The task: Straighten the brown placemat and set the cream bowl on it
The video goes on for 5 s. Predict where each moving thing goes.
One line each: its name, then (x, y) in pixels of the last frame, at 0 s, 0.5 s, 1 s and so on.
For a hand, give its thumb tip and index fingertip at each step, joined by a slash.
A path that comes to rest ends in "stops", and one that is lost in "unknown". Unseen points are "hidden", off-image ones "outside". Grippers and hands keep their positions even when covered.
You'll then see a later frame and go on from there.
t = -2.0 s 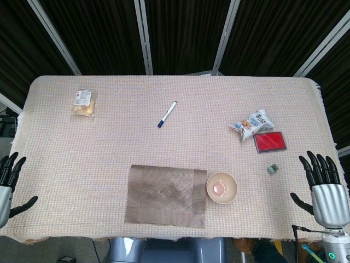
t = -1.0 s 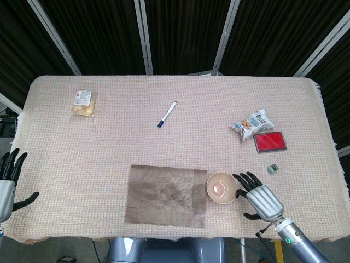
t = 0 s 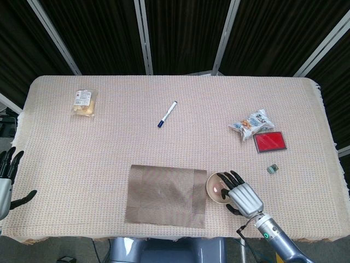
cream bowl: (222, 188) (230, 170) (253, 141) (270, 134) (274, 138) stops
left robot hand: (36, 191)/(23, 151) (35, 190)/(21, 151) (35, 191)/(21, 151) (36, 191)/(22, 151) (36, 191)/(23, 151) (52, 196)/(46, 156) (86, 208)/(92, 177) (118, 219)/(125, 208) (123, 223)/(130, 212) (126, 221)/(133, 210) (128, 222)/(135, 212)
right robot hand: (227, 205)/(224, 198) (231, 188)/(231, 183) (252, 158)/(253, 155) (270, 151)/(270, 147) (271, 154)/(271, 145) (280, 163)/(283, 133) (289, 177)/(297, 138) (287, 194)/(294, 156) stops

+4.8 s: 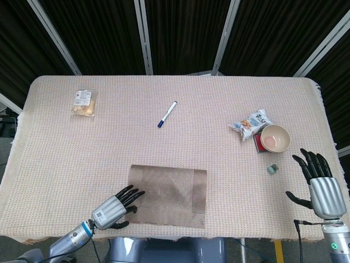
brown placemat: (166, 196) (166, 196) (167, 195) (167, 195) (167, 195) (167, 195) (167, 194) (166, 189) (165, 180) (167, 171) (167, 171)
left robot hand: (128, 222)/(135, 213) (129, 221)/(135, 211) (130, 217)/(134, 211) (130, 214)/(133, 211) (130, 213)/(132, 211) (134, 206)/(135, 204) (143, 182)/(143, 180) (141, 148)/(142, 146) (129, 125)/(129, 116) (113, 130)/(110, 92) (66, 155)/(61, 113)
right robot hand: (287, 192)/(293, 156) (287, 192)/(294, 156) (287, 192)/(294, 156) (287, 192)/(294, 156) (287, 192)/(294, 156) (287, 191)/(294, 156) (289, 191)/(296, 155) (293, 188)/(301, 153) (294, 187)/(303, 152) (289, 190)/(296, 156) (268, 206)/(262, 174)

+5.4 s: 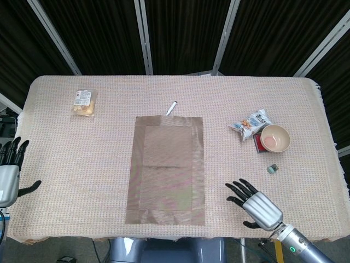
brown placemat: (167, 171) (167, 171) (167, 171) (167, 171) (167, 171) (167, 171) (166, 171) (168, 173) (171, 176) (179, 161) (189, 142)
left robot hand: (40, 182)/(28, 141) (44, 181)/(33, 141) (46, 180)/(36, 140) stops
right robot hand: (244, 222)/(227, 199) (220, 229)/(203, 213) (207, 229)/(191, 215) (207, 227)/(190, 215) (203, 226)/(187, 214) (205, 226)/(189, 214) (201, 225)/(186, 214) (194, 222)/(184, 215) (194, 221)/(189, 217) (209, 191)/(205, 188) (227, 154)/(224, 150)

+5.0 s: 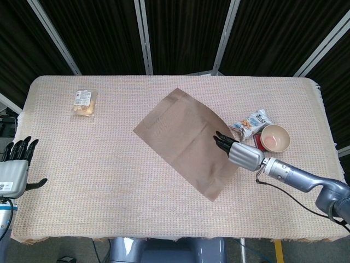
brown placemat: (189, 142) (198, 141) (202, 141) (202, 141) (202, 141) (202, 141) (202, 141) (203, 140) (204, 140) (203, 141) (201, 142)
left robot hand: (46, 179)/(38, 140) (53, 176)/(45, 137) (75, 166)/(74, 132) (112, 152)/(119, 129) (133, 147)/(139, 129) (144, 147)/(150, 130) (149, 145)/(154, 131) (151, 142)/(154, 132) (151, 139)/(153, 135) (152, 141)/(154, 139) (150, 141)/(151, 138)
right robot hand: (227, 154)/(224, 150) (242, 151)/(231, 138) (259, 161)/(248, 136) (273, 180)/(275, 145) (276, 185)/(285, 148) (281, 182)/(291, 145) (284, 180)/(296, 144) stops

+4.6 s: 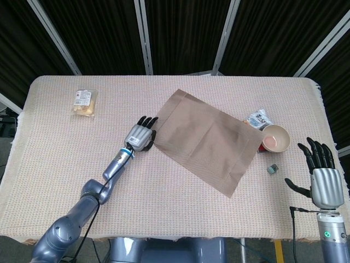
brown placemat: (203, 141) (201, 142) (199, 145) (190, 153) (181, 163) (175, 170) (171, 174) (167, 177) stops
left robot hand: (153, 142)/(154, 139) (149, 141)/(150, 138) (148, 150)/(149, 147) (142, 169)/(144, 167) (136, 189)/(138, 186) (134, 202)/(136, 200) (129, 207)/(131, 204) (123, 211)/(127, 205) (115, 208)/(125, 190) (86, 182)/(91, 144) (59, 172)/(50, 132)
right robot hand: (285, 179)/(299, 144) (284, 180)/(297, 145) (282, 182)/(294, 147) (280, 183)/(291, 148) (280, 184)/(291, 149) (280, 184)/(291, 149) (280, 184)/(291, 150) (280, 185)/(291, 150) (281, 185)/(291, 150) (283, 180)/(293, 146) (276, 170)/(281, 139)

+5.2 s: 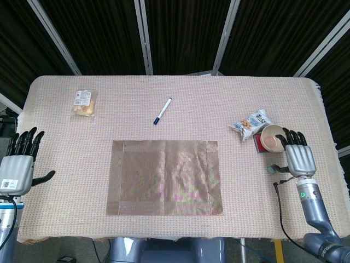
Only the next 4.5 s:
cream bowl: (275, 139) (275, 139) (274, 139) (271, 136) (229, 148) (180, 158) (167, 170) (169, 173) stops
left robot hand: (54, 172)/(44, 132) (50, 171)/(37, 131) (51, 171)/(40, 131) (52, 172)/(42, 131) (54, 172)/(44, 132) (51, 172)/(40, 132) (50, 171)/(38, 130) (50, 171)/(38, 130) (45, 173)/(32, 133) (39, 176)/(24, 136)
right robot hand: (272, 166)/(276, 136) (269, 159)/(270, 144) (271, 153)/(272, 150) (270, 152)/(271, 149) (235, 165)/(235, 161) (186, 166)/(183, 162) (173, 176)/(169, 172) (176, 182)/(168, 173) (203, 180)/(189, 156) (239, 174)/(227, 138)

